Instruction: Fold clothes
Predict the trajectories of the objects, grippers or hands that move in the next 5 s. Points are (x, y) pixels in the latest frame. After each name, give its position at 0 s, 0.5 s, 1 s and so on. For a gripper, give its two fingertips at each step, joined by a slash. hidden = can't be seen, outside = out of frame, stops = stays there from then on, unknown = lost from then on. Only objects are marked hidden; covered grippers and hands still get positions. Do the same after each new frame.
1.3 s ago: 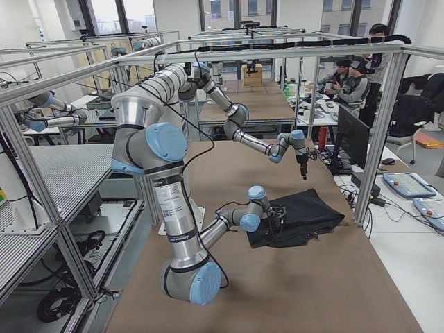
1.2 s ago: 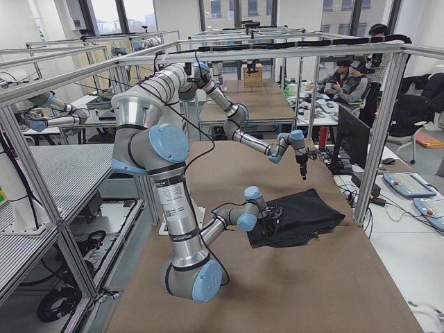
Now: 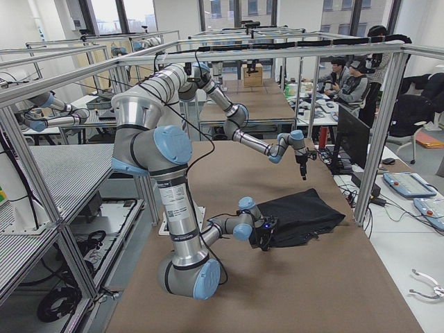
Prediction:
black t-shirt: (296, 219) (291, 219) (287, 220) (282, 221) stops
left gripper: (264, 251)/(267, 249) (258, 248)/(260, 246) (251, 245)/(254, 243) (244, 242)/(247, 240) (247, 236)/(250, 235) (251, 231)/(254, 229) (246, 229)/(249, 227) (241, 228)/(245, 225) (238, 228)/(241, 225) stops

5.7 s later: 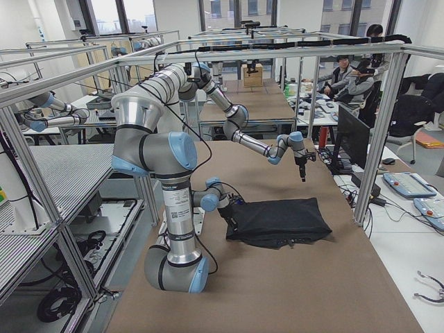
left gripper: (234, 231)/(237, 229) (237, 231)/(241, 229) (241, 231)/(244, 229) (249, 236)/(253, 234) (257, 240)/(261, 238) (264, 238)/(268, 236) (270, 236)/(274, 234) (276, 234)/(280, 232) (282, 237)/(286, 235) (286, 239)/(290, 237) (287, 239)/(291, 237)

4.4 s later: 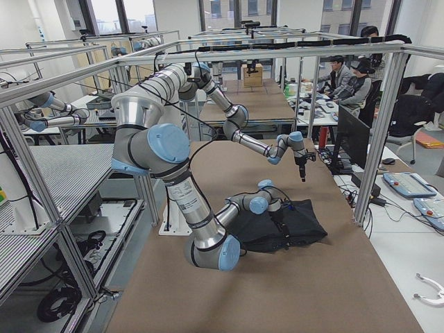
left gripper: (286, 239)/(290, 237) (287, 239)/(291, 237) (287, 239)/(292, 237) (279, 238)/(284, 236) (259, 237)/(263, 233) (247, 241)/(252, 238) (246, 243)/(251, 239) stops
right gripper: (302, 182)/(305, 181) (302, 181)/(305, 181) (302, 181)/(305, 180) (294, 178)/(297, 178) (273, 174)/(278, 174) (245, 183)/(250, 184) (234, 192)/(240, 192) (225, 200)/(231, 199) stops

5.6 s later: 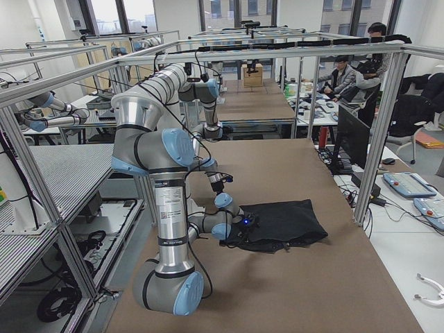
left gripper: (245, 244)/(250, 240) (240, 246)/(244, 241) (234, 247)/(238, 243) (232, 246)/(235, 243) (230, 246)/(232, 243) (231, 241)/(233, 239) (232, 236)/(234, 234) (234, 227)/(236, 225) (240, 220)/(242, 218) (265, 219)/(267, 217) (274, 219)/(276, 217)
right gripper: (223, 203)/(228, 203) (223, 204)/(228, 203) (223, 204)/(228, 203) (225, 205)/(228, 205) (226, 207)/(228, 206) (226, 206)/(229, 205) (227, 205)/(229, 204) (231, 192)/(233, 191) (241, 180)/(243, 179) (270, 181)/(272, 180) (281, 184)/(283, 183)

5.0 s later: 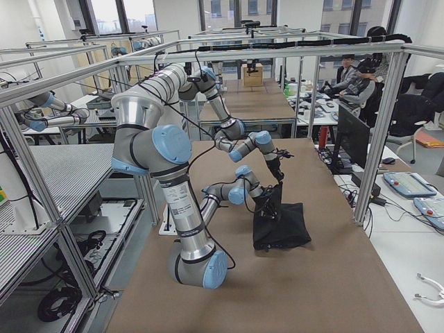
black t-shirt: (280, 222) (283, 224) (285, 226) (288, 227) (288, 228) (289, 228) (292, 230) stops
left gripper: (274, 219)/(276, 216) (278, 223)/(281, 221) (282, 228)/(286, 225) (286, 232)/(290, 229) (291, 227)/(296, 224) (303, 228)/(307, 225) (319, 235)/(323, 232) (326, 256)/(329, 253) (330, 280)/(334, 277) outside outside
right gripper: (280, 184)/(282, 183) (289, 185)/(291, 185) (298, 187)/(300, 186) (307, 189)/(309, 187) (307, 189)/(310, 187) (305, 188)/(308, 186) (302, 186)/(304, 184) (294, 175)/(296, 174) (285, 164)/(288, 163) (279, 149)/(281, 148) (272, 134)/(275, 134)

